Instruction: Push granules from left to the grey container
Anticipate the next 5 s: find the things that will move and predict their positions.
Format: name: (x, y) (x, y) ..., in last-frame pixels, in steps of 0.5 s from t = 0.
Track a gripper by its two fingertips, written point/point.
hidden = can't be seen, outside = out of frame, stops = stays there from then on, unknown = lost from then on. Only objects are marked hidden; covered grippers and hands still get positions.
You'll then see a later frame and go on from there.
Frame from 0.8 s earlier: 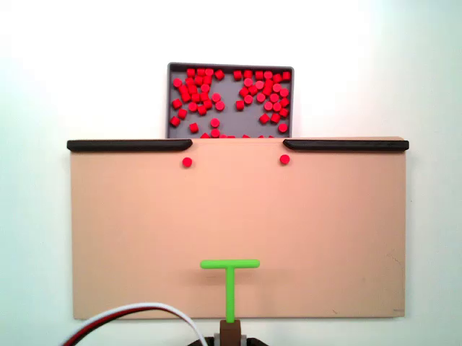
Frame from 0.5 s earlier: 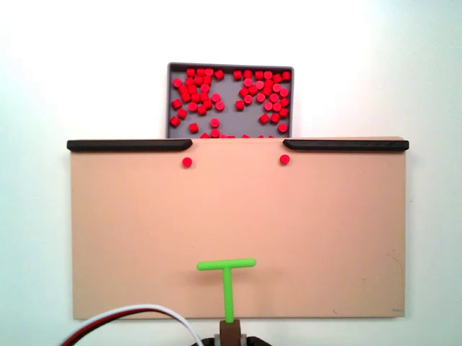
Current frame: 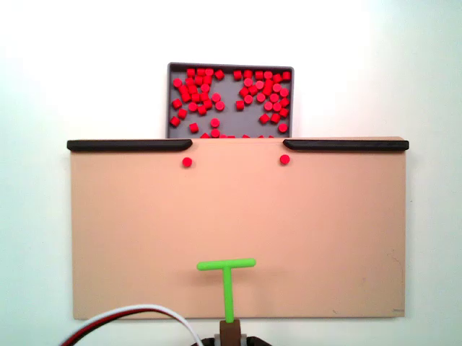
green T-shaped pusher: (227, 284) (227, 284) (227, 284) (213, 286) (199, 288) (198, 280) (189, 248) (161, 223) (142, 209) (138, 188) (147, 185)
black robot gripper: (217, 334)/(243, 334) (217, 334)/(243, 334) (217, 334)/(243, 334) (199, 336)/(226, 337) (181, 337)/(208, 340) (164, 317)/(185, 330) (142, 263)/(154, 285) (109, 230)/(118, 254) (89, 212)/(96, 237) (85, 187)/(92, 211) (96, 182)/(101, 206)

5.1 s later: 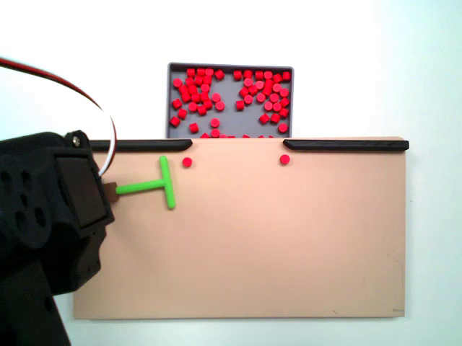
red cylindrical granule: (187, 162) (187, 162) (192, 161) (201, 159) (212, 155) (219, 151) (225, 127) (228, 88) (224, 80) stops
green T-shaped pusher: (149, 186) (158, 185) (167, 181) (178, 176) (189, 172) (197, 166) (204, 157) (219, 149) (222, 197) (217, 316) (208, 336)
black robot gripper: (99, 182)/(104, 205) (109, 181)/(113, 204) (120, 177)/(125, 200) (132, 174)/(138, 197) (144, 174)/(152, 196) (153, 175)/(165, 196) (162, 173)/(177, 193) (179, 170)/(196, 188) (186, 198)/(206, 214) outside outside

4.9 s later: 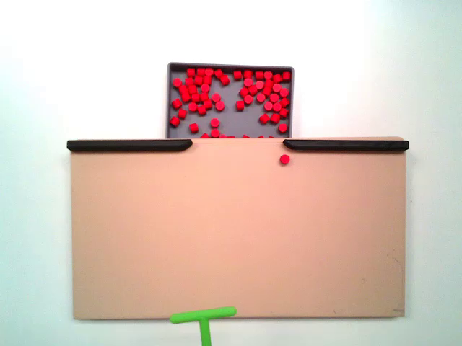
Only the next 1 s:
green T-shaped pusher: (206, 337) (217, 336) (220, 335)

